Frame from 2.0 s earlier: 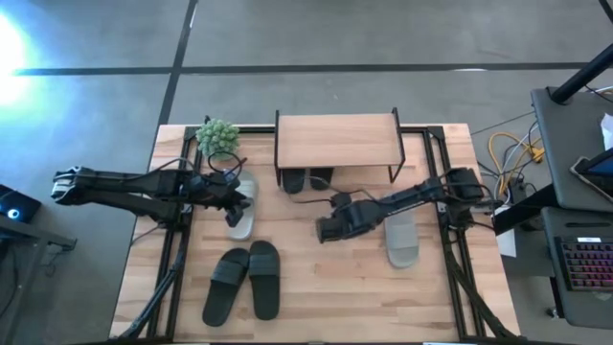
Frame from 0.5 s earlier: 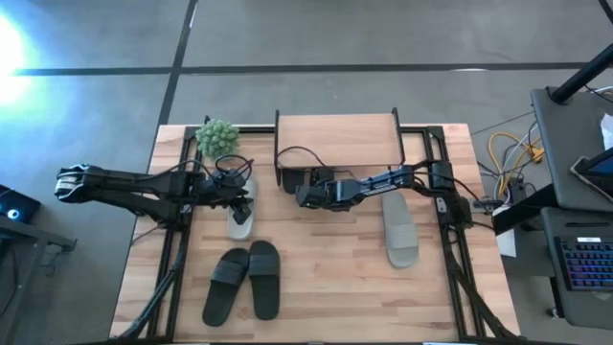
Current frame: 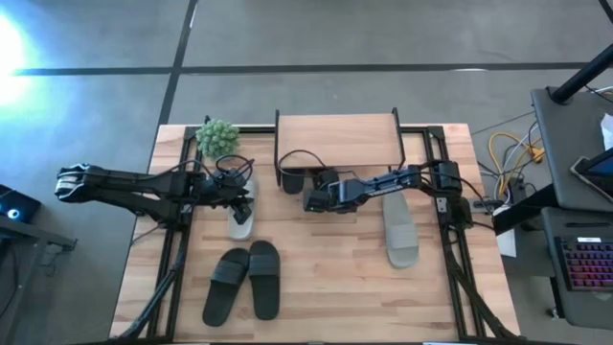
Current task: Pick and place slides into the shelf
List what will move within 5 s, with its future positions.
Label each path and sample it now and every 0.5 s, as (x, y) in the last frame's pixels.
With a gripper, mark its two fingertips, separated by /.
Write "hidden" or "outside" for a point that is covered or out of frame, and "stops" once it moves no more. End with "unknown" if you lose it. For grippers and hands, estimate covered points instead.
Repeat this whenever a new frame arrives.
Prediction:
robot's left gripper: (251, 192)/(255, 198) (251, 192)/(255, 198) (251, 191)/(255, 198) (252, 191)/(256, 197) (252, 191)/(256, 197) (252, 191)/(256, 197) (252, 191)/(256, 197) (252, 193)/(256, 199) (259, 190)/(262, 196) (240, 228)/(241, 234) (231, 259)/(229, 266)
robot's right gripper: (325, 187)/(325, 187) (319, 181)/(319, 181) (345, 200)/(345, 200) (347, 200)/(347, 200) (339, 185)/(339, 185) (333, 183)/(333, 183) (330, 183)/(330, 183) (331, 196)/(331, 196) (359, 226)/(365, 221) (312, 249)/(318, 241) (309, 256)/(314, 247)

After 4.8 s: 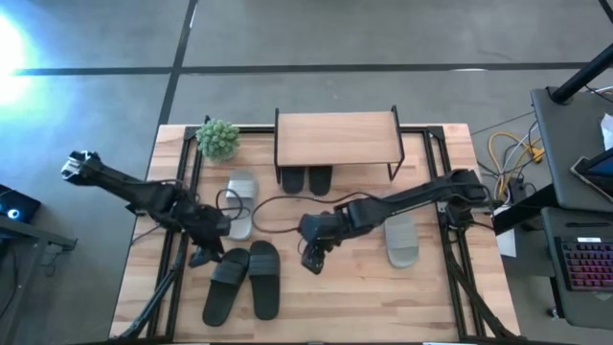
black slide sandal: (225, 287) (225, 287) (225, 287) (225, 287) (223, 290) (221, 292) (245, 285) (304, 276) (326, 262) stops
robot's left gripper: (225, 255)/(223, 262) (236, 261)/(233, 268) (235, 267)/(232, 274) (238, 265)/(234, 270) (232, 270)/(228, 275) (228, 274)/(228, 274) (239, 270)/(239, 270) (305, 260)/(305, 260) (328, 240)/(327, 240) (317, 230)/(315, 237) (268, 256)/(266, 260)
robot's right gripper: (303, 257)/(307, 248) (317, 257)/(321, 247) (328, 263)/(332, 254) (331, 268)/(336, 258) (333, 268)/(338, 258) (333, 267)/(338, 257) (348, 253)/(353, 244) (375, 238)/(381, 230) (380, 236)/(385, 228) stops

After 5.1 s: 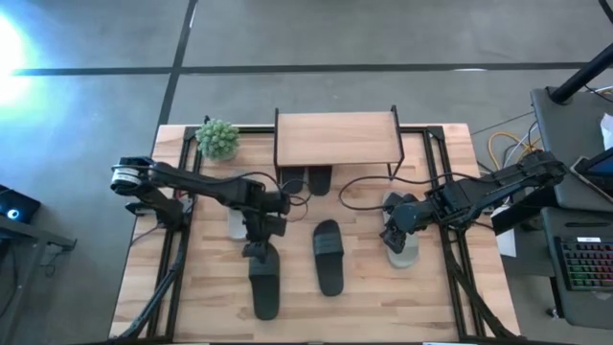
black slide sandal: (264, 279) (264, 279) (264, 279) (264, 282) (264, 288) (295, 278) (334, 264) (364, 252) (360, 248) stops
robot's left gripper: (268, 258)/(267, 262) (267, 254)/(266, 259) (265, 254)/(263, 262) (269, 258)/(266, 264) (265, 268)/(265, 268) (278, 256)/(278, 256) (333, 245)/(333, 245) (353, 234)/(353, 234) (360, 210)/(360, 220) (309, 229)/(309, 235) (310, 251)/(310, 251)
robot's right gripper: (380, 235)/(385, 227) (380, 235)/(385, 227) (379, 233)/(384, 224) (378, 231)/(383, 223) (376, 229)/(382, 222) (375, 230)/(380, 222) (379, 202)/(384, 196) (379, 210)/(385, 202) (380, 212)/(386, 204) stops

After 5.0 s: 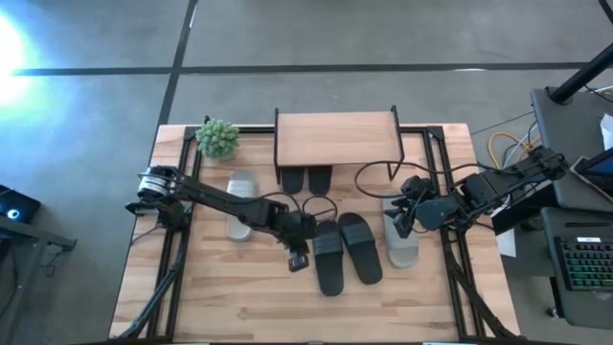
black slide sandal: (329, 258) (340, 255) (344, 251) (344, 251) (344, 251) (344, 251) (344, 251) (344, 250) (343, 247) stops
black slide sandal: (360, 248) (367, 247) (374, 247) (374, 247) (374, 247) (373, 238) (371, 220) (370, 201) (371, 183) stops
robot's left gripper: (310, 251)/(310, 251) (323, 247)/(323, 247) (316, 232)/(316, 232) (314, 243)/(314, 243) (301, 255)/(301, 255) (274, 217)/(274, 217) (267, 215)/(267, 215) (269, 217)/(269, 217) (271, 217)/(271, 217) (276, 228)/(276, 228) (311, 251)/(311, 251)
robot's right gripper: (385, 212)/(391, 204) (386, 217)/(391, 209) (396, 260)/(401, 252) (383, 301)/(388, 293) (378, 292)/(378, 292) (381, 278)/(381, 278) (374, 257)/(374, 256) (368, 234)/(368, 234) (367, 220)/(367, 220) (367, 244)/(367, 244) (375, 260)/(375, 260)

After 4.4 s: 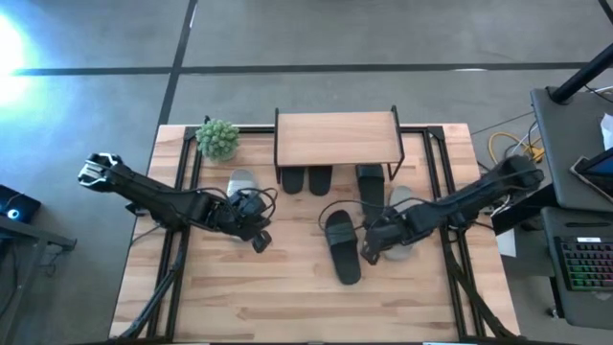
black slide sandal: (343, 247) (346, 246) (348, 245) (351, 243) (351, 238) (349, 224) (346, 209) (345, 196) (345, 183) stops
robot's left gripper: (272, 222)/(272, 222) (305, 251)/(305, 251) (331, 246)/(331, 246) (324, 237)/(324, 237) (293, 234)/(293, 234) (283, 232)/(283, 232) stops
robot's right gripper: (366, 239)/(366, 239) (373, 255)/(373, 255) (380, 270)/(380, 270) (373, 285)/(373, 285) (358, 282)/(358, 282) (348, 259)/(348, 259) (353, 245)/(353, 245) (349, 226)/(349, 226) (345, 213)/(345, 213) (349, 220)/(351, 218) (378, 227)/(383, 221)

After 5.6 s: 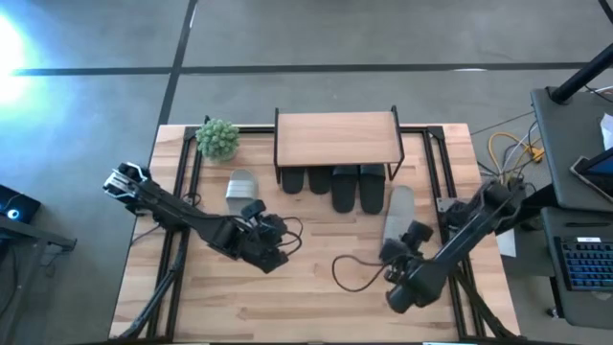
robot's right gripper: (394, 244)/(399, 235) (398, 248)/(405, 238) (402, 240)/(409, 230) (404, 232)/(407, 228) (402, 233)/(402, 233) (412, 252)/(415, 249) (399, 247)/(403, 237) (402, 237)/(406, 227) (402, 230)/(406, 221) (404, 224)/(405, 221) (407, 245)/(408, 244)

